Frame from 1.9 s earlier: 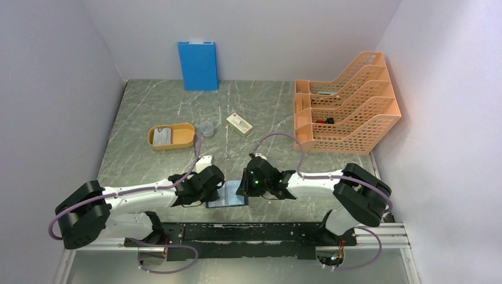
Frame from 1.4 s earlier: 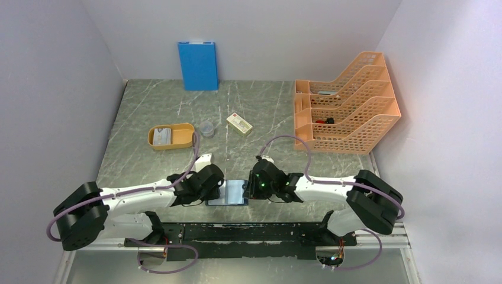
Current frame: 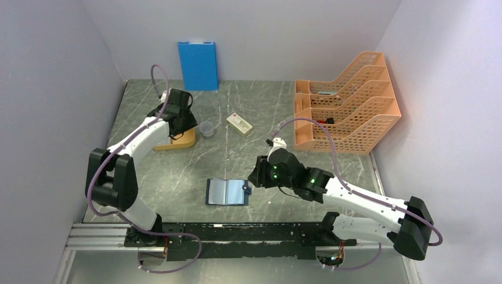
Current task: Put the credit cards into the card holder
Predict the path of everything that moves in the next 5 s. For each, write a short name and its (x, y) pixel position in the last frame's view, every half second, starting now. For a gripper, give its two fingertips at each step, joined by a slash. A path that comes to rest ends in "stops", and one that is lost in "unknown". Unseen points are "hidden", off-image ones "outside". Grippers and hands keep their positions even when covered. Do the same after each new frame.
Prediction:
yellow oval tray: (172, 137) (173, 137) (173, 139) (174, 144) (181, 154) (200, 154) (208, 153) (207, 152) (204, 151) (207, 151) (224, 154)
silver credit card: hidden hidden hidden (168, 140) (175, 147) (194, 147) (202, 146) (200, 145) (197, 145) (199, 146) (215, 150)
robot's left gripper: (179, 132)/(192, 125) (168, 147)/(180, 136) (171, 153)/(178, 145) (172, 156)/(174, 153) (173, 171)/(173, 171) (197, 169)/(197, 169) (200, 169)/(209, 160) (187, 158)/(203, 148) (166, 163)/(185, 155) stops
robot's right gripper: (249, 177)/(257, 176) (251, 175)/(259, 174) (252, 174)/(260, 172) (252, 173)/(261, 172) (253, 177)/(261, 176) (254, 180)/(262, 179) (246, 178)/(260, 176) (229, 167)/(244, 168) (217, 161)/(231, 164) (224, 157)/(232, 159) (248, 157)/(254, 157)

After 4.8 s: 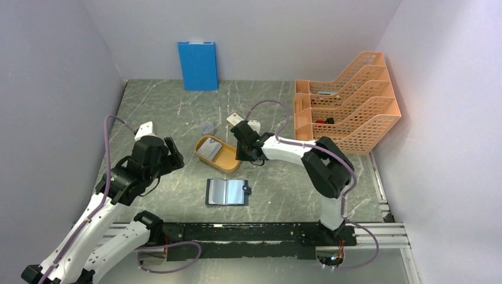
yellow oval tray: (218, 154) (237, 155) (243, 157) (248, 158) (250, 160) (251, 162) stops
silver credit card: (209, 149) (228, 151) (234, 153) (239, 155) (241, 158) (242, 160) stops
robot's left gripper: (163, 163)/(182, 157) (166, 163)/(184, 158) (172, 162)/(188, 159) (174, 162)/(189, 159) (175, 162)/(189, 159) (175, 162)/(190, 160) (178, 163)/(193, 160) (183, 162)/(198, 161) stops
robot's right gripper: (239, 157)/(245, 158) (260, 156)/(262, 155) (271, 156)/(272, 156) (266, 156)/(278, 154) (270, 164)/(274, 164) (276, 163)/(278, 163) (254, 152)/(269, 151) (239, 161)/(255, 163) stops

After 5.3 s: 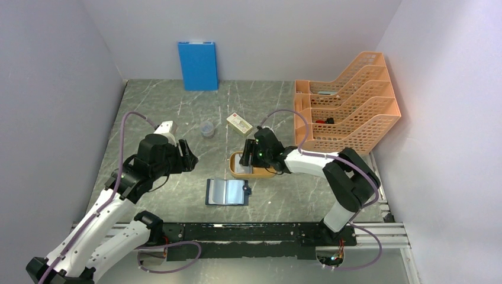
robot's left gripper: (183, 160)/(197, 159) (184, 160)/(197, 159) (194, 158)/(207, 158) (231, 158)/(244, 158) (234, 158)/(240, 158) (230, 161)/(235, 161) (232, 165)/(236, 166) stops
robot's right gripper: (241, 162)/(254, 163) (248, 161)/(252, 161) (247, 163)/(259, 165) (245, 164)/(259, 166) (246, 166)/(259, 168) (247, 167)/(260, 169) (246, 166)/(258, 169) (246, 166)/(256, 169) (252, 166)/(256, 168) (256, 167)/(257, 168) (256, 166)/(256, 166)

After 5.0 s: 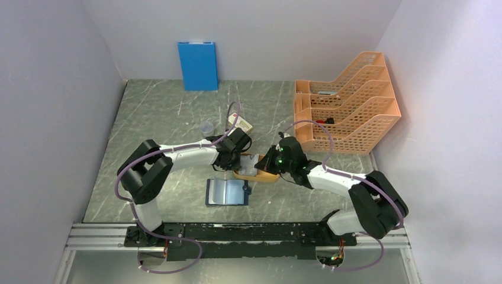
silver credit card: (249, 164) (251, 163) (257, 152) (248, 181) (238, 192) (234, 193) (232, 193) (229, 192) (227, 191) (224, 192) (221, 192)
robot's left gripper: (233, 169)/(237, 169) (231, 168)/(237, 168) (227, 149)/(241, 148) (196, 174)/(214, 175) (204, 188)/(217, 187) (199, 193)/(209, 192) (201, 193)/(209, 192) (203, 194)/(209, 193) (206, 195)/(208, 195) stops
robot's right gripper: (256, 166)/(256, 166) (256, 165)/(256, 165) (262, 152)/(262, 152) (252, 180)/(252, 180) (240, 192)/(240, 192) (236, 193)/(236, 193) (234, 194)/(234, 194) (232, 192)/(232, 192) (232, 193)/(232, 193) (231, 193)/(231, 193) (227, 194)/(227, 194)

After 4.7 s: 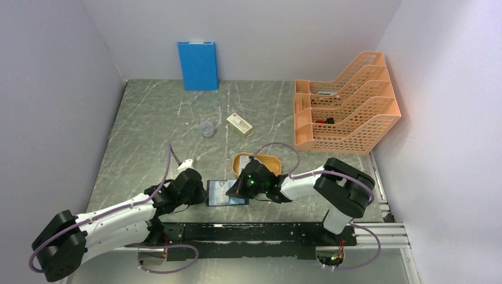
robot's left gripper: (206, 196)/(207, 196) (207, 196)/(207, 196) (208, 196)/(208, 196) (209, 196)/(209, 196) (208, 196)/(208, 196) (203, 192)/(212, 190) (202, 188)/(216, 186) (206, 181)/(219, 180) stops
robot's right gripper: (228, 194)/(228, 194) (227, 195)/(227, 195) (223, 195)/(224, 195) (218, 193)/(228, 196) (225, 190)/(236, 192) (245, 192)/(254, 192) (254, 161)/(265, 164) (249, 166)/(260, 169) (252, 169)/(259, 171) (252, 167)/(261, 170) (252, 170)/(257, 171)

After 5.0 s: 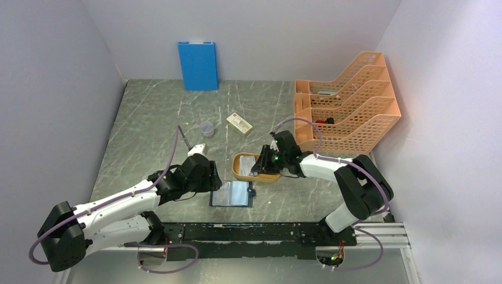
silver credit card: (248, 166) (250, 165) (252, 164) (255, 156) (258, 156) (249, 174) (247, 189) (251, 192) (254, 194) (255, 196) (251, 199)
robot's left gripper: (208, 184)/(221, 183) (208, 184)/(221, 183) (209, 184)/(221, 183) (209, 179)/(221, 178) (205, 179)/(217, 177) (207, 183)/(218, 182) (221, 190)/(235, 192) (226, 190)/(238, 193) (229, 192)/(236, 194) (230, 193)/(231, 193) (230, 193)/(230, 193)
robot's right gripper: (252, 170)/(256, 171) (256, 170)/(258, 170) (258, 167)/(258, 167) (258, 159)/(258, 159) (264, 161)/(264, 161) (253, 169)/(253, 169) (256, 202)/(256, 202) (260, 200)/(260, 200) (261, 200)/(261, 200) (260, 200)/(260, 200) (256, 202)/(256, 202)

